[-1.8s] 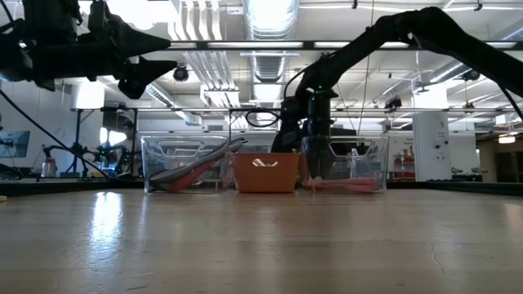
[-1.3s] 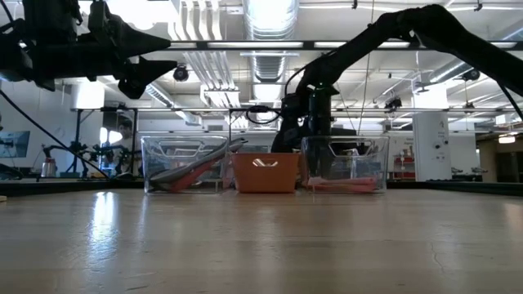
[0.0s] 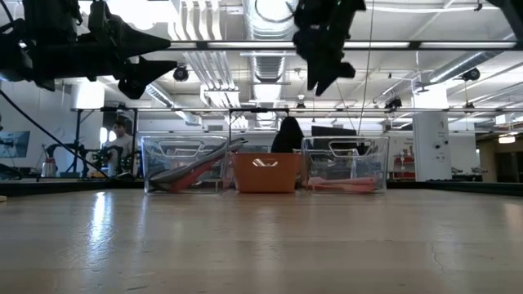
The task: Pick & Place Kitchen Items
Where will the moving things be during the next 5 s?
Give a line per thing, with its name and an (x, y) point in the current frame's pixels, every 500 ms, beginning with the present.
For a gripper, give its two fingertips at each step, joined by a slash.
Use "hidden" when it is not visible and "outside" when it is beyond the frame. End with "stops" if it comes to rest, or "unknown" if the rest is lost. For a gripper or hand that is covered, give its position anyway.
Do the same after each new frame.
robot's left gripper: (175, 61)/(169, 42) (175, 65)/(169, 46) (175, 68)/(169, 49) (175, 68)/(169, 49) (178, 69)/(173, 49) (148, 49)/(138, 31) (106, 63)/(85, 45) (62, 88)/(36, 75) (6, 92)/outside outside outside
robot's right gripper: (310, 94)/(318, 99) (321, 42)/(321, 43) (340, 29)/(340, 29) (388, 24)/(388, 24) (401, 15)/(401, 16) stops

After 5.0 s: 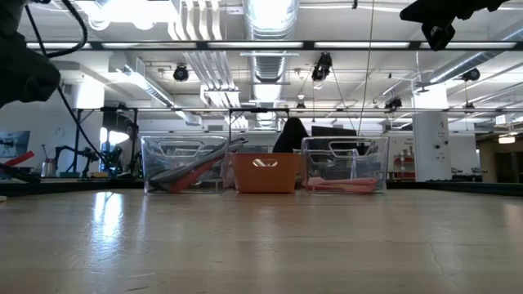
wooden spoon: (2, 198) (2, 198) (2, 198) (5, 198) (10, 198) (17, 198) (29, 197) (43, 193) (59, 183) (74, 169) (91, 149)
robot's left gripper: outside outside outside outside outside outside outside (10, 198)/(24, 194) (36, 191)/(47, 186) (74, 164)/(83, 158) (106, 133)/(113, 126)

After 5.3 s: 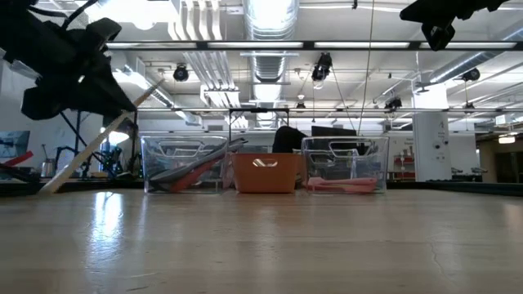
wooden spoon: (101, 137) (143, 106) (173, 81) (184, 85) (192, 103) (202, 122) (197, 132) (195, 146) (195, 154) (195, 158) (195, 161)
robot's left gripper: (125, 114)/(131, 108) (150, 84)/(155, 79) (174, 60)/(178, 56) (180, 66)/(184, 62) (197, 83)/(202, 81) (206, 111)/(211, 110) (202, 120)/(207, 119) (203, 135)/(208, 134) (206, 143)/(211, 142) (203, 151)/(208, 149) (203, 150)/(213, 147)

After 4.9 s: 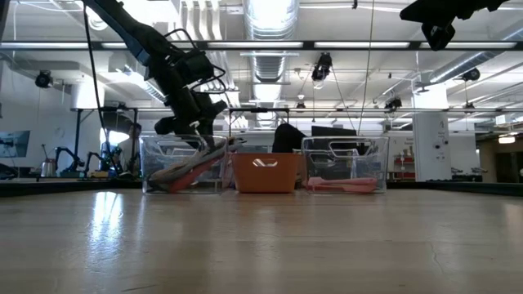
robot's left gripper: (202, 150)/(212, 147) (206, 141)/(219, 135) (204, 108)/(217, 99) (224, 78)/(233, 61) outside (208, 4)/outside (147, 46)/(125, 29) (123, 70)/(97, 56) (124, 73)/(98, 59) stops
robot's right gripper: (400, 16)/(400, 17) (400, 16)/(400, 17) (400, 16)/(400, 17) (400, 16)/(400, 17) (400, 16)/(400, 17) (400, 16)/(400, 17) (400, 16)/(400, 17) (400, 16)/(400, 17) (400, 16)/(400, 17) (401, 29)/(401, 29) (410, 78)/(410, 78)

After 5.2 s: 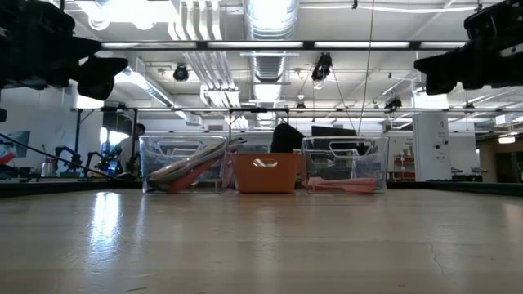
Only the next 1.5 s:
robot's right gripper: (415, 67)/(415, 67) (418, 42)/(417, 43) (415, 52)/(414, 52) (414, 60)/(413, 60)

